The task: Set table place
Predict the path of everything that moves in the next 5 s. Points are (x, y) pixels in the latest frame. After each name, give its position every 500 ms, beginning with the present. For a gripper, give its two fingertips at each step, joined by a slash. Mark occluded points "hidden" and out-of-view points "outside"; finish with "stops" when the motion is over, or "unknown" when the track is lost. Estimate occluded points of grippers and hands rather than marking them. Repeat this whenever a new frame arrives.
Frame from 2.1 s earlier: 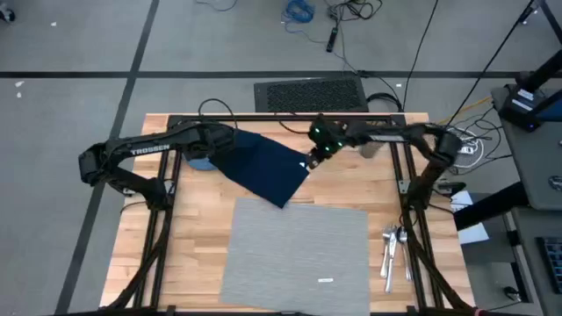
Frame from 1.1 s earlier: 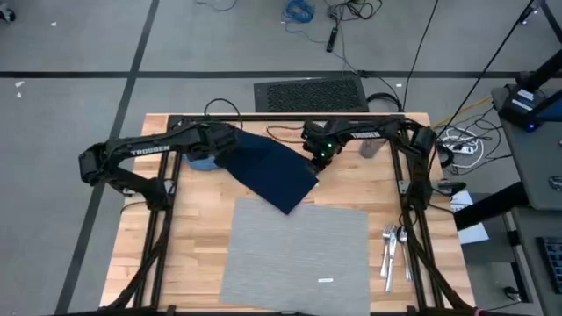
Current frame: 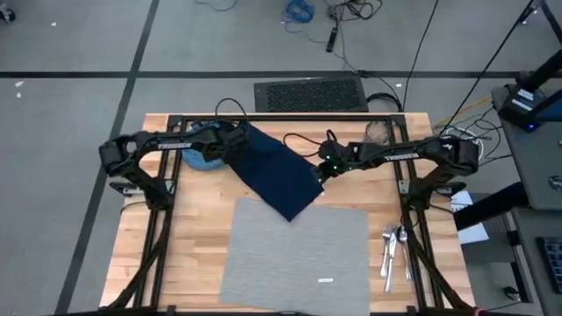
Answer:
dark blue cloth napkin: (275, 172) (275, 172) (276, 172) (274, 172) (275, 173) (278, 175) (278, 175) (279, 175) (285, 176) (291, 177) (296, 179)
left gripper: (228, 160)/(234, 156) (228, 159)/(235, 156) (236, 163)/(243, 161) (228, 168)/(248, 166) (228, 168)/(248, 167) (234, 168)/(248, 167) (239, 165)/(249, 164) (247, 156)/(252, 154) (248, 160)/(253, 158) (249, 164)/(254, 162) (255, 155)/(260, 154)
right gripper: (313, 175)/(320, 181) (313, 175)/(320, 181) (315, 175)/(321, 181) (316, 174)/(321, 181) (318, 178)/(323, 183) (325, 183)/(329, 188) (323, 187)/(328, 192) (318, 194)/(324, 198) (321, 196)/(326, 199) (323, 197)/(329, 201) (329, 187)/(335, 191)

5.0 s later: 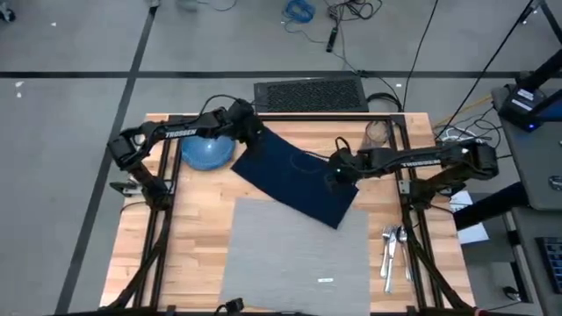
left gripper: (255, 155)/(260, 154) (248, 150)/(257, 147) (243, 157)/(252, 155) (241, 169)/(249, 167) (241, 174)/(248, 172) (249, 152)/(261, 149) (247, 150)/(258, 147) (246, 148)/(257, 144) (247, 149)/(258, 145) (249, 149)/(260, 146) (249, 144)/(260, 139)
right gripper: (329, 187)/(335, 191) (329, 186)/(335, 191) (329, 189)/(334, 193) (329, 194)/(334, 199) (330, 200)/(335, 203) (329, 186)/(335, 191) (330, 175)/(337, 179) (330, 171)/(338, 177) stops

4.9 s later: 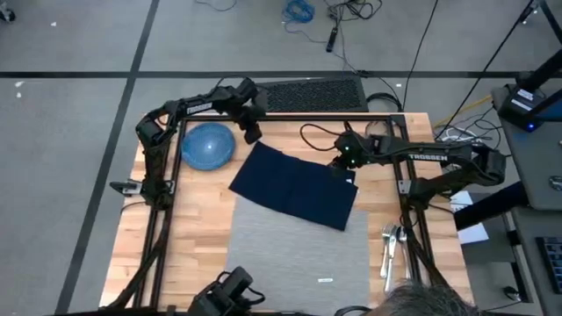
left gripper: (249, 143)/(260, 138) (250, 147)/(261, 141) (252, 148)/(262, 143) (251, 147)/(261, 143) (249, 147)/(259, 142) (249, 152)/(258, 147) (247, 152)/(256, 148) (247, 153)/(254, 149) (246, 151)/(252, 148) stops
right gripper: (330, 170)/(340, 177) (330, 169)/(340, 176) (330, 169)/(340, 176) (330, 169)/(340, 176) (331, 169)/(340, 176) (338, 175)/(346, 181) (341, 176)/(348, 183) (341, 176)/(348, 182) (342, 176)/(347, 182) (342, 176)/(347, 182) (343, 172)/(348, 177)

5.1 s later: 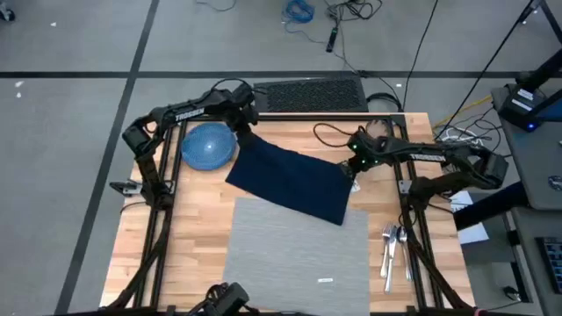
dark blue cloth napkin: (290, 179) (291, 179) (290, 180) (290, 180) (290, 179) (292, 176) (298, 171) (304, 171) stops
left gripper: (244, 147)/(249, 146) (244, 147)/(249, 146) (237, 162)/(243, 160) (232, 168)/(243, 166) (231, 169)/(246, 167) (232, 167)/(246, 165) (238, 163)/(247, 162) (241, 175)/(249, 173) (241, 177)/(249, 175) (238, 184)/(248, 182) (236, 190)/(247, 188)

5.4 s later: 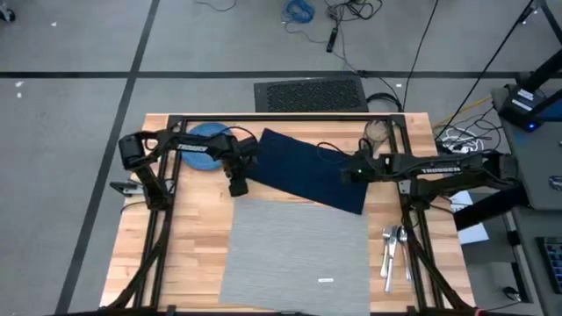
dark blue cloth napkin: (307, 172) (305, 173) (297, 176) (294, 176) (294, 176) (294, 176) (294, 176) (294, 176) (294, 176) (299, 175) (307, 176)
left gripper: (234, 196)/(246, 193) (246, 191)/(257, 187) (238, 195)/(248, 191) (240, 180)/(247, 178) (240, 180)/(247, 178) (242, 181)/(249, 179) (242, 181)/(249, 179) (241, 182)/(248, 180) (234, 190)/(244, 186) stops
right gripper: (342, 176)/(347, 182) (341, 176)/(347, 182) (341, 175)/(346, 180) (343, 166)/(349, 173) (342, 168)/(347, 175) (341, 169)/(347, 176) (341, 168)/(347, 175) (340, 168)/(346, 175) (340, 168)/(346, 175) (345, 165)/(350, 172) (348, 171)/(353, 177)

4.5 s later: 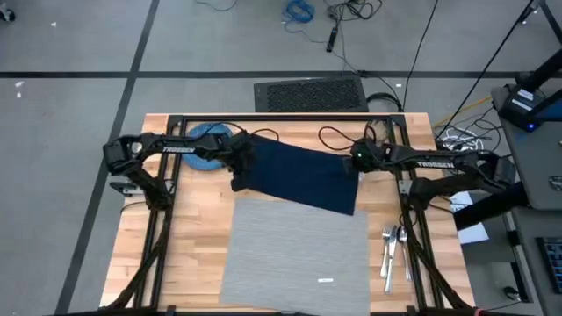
dark blue cloth napkin: (299, 175) (307, 176) (307, 176) (307, 176) (308, 176) (309, 176) (306, 176) (297, 174) (304, 175) (313, 178) (319, 180)
left gripper: (234, 190)/(245, 187) (234, 190)/(246, 187) (239, 186)/(246, 183) (241, 186)/(248, 183) (243, 189)/(249, 185) (242, 192)/(249, 188) (235, 177)/(243, 172) (226, 170)/(234, 165) (232, 165)/(239, 159) (260, 172)/(267, 169) (286, 183)/(292, 180)
right gripper: (345, 165)/(350, 172) (348, 171)/(353, 177) (341, 161)/(344, 169) (338, 157)/(340, 165) (334, 152)/(335, 162) (332, 150)/(333, 162) (332, 150)/(333, 162) (331, 150)/(331, 162) (329, 141)/(329, 152) (330, 133)/(331, 140) (331, 127)/(335, 133)

